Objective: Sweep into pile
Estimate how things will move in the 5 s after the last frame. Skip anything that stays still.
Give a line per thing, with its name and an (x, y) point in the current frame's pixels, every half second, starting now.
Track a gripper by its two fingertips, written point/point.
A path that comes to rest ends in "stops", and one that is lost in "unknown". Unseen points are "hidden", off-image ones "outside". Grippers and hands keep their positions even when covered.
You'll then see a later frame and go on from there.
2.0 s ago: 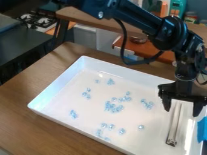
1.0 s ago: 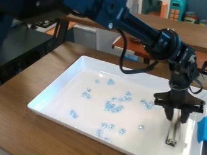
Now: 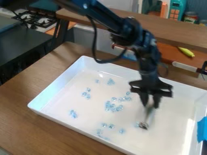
silver metal bar: (149, 111) (139, 106) (118, 100) (96, 94) (75, 88) (97, 99) (118, 109) (139, 120) (139, 129) (123, 128) (89, 112)
light blue beads: (112, 105) (108, 103) (98, 101) (88, 99) (78, 96) (77, 96) (77, 96) (76, 96) (76, 96) (75, 96) (71, 95)
black gripper: (145, 106)/(156, 108) (134, 100)/(145, 102) (113, 95)/(123, 96) (92, 89)/(102, 91) (71, 83)/(80, 85) (92, 93)/(102, 95) (113, 103)/(124, 105) (134, 113)/(147, 115) (133, 122)/(146, 125) (117, 121)/(129, 124) (84, 107)/(94, 109)

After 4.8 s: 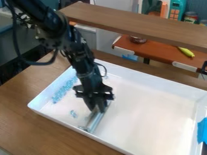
silver metal bar: (98, 116) (76, 106) (74, 103) (99, 108) (114, 115) (113, 123) (94, 117) (72, 106) (67, 103) (81, 102) (97, 109)
light blue beads: (72, 95) (70, 95) (70, 94) (70, 94) (70, 94) (70, 94) (69, 94) (66, 95) stops
black gripper: (92, 111)/(103, 113) (71, 101)/(81, 104) (69, 98)/(78, 100) (94, 102)/(105, 104) (109, 109)/(120, 111) (107, 117)/(118, 119) (89, 110)/(100, 114) (69, 100)/(79, 104) (63, 97)/(72, 101) (77, 97)/(87, 99) (92, 103)/(103, 105)

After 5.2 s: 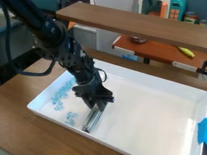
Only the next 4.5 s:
silver metal bar: (96, 116) (82, 105) (68, 100) (82, 97) (102, 91) (108, 84) (87, 77) (100, 81) (135, 94) (163, 103)
light blue beads: (65, 95) (66, 92) (63, 91) (63, 91) (64, 90) (67, 86) (66, 87) (67, 86) stops
white tray: (123, 108) (124, 107) (124, 107) (124, 107) (125, 106) (127, 104) stops
black gripper: (91, 109)/(102, 111) (78, 99)/(88, 102) (65, 93)/(74, 97) (78, 91)/(87, 94) (98, 86)/(107, 88) (104, 80)/(113, 81) (83, 74)/(92, 73) (95, 78)/(105, 78) (128, 90)/(141, 91) (155, 100)/(170, 101)

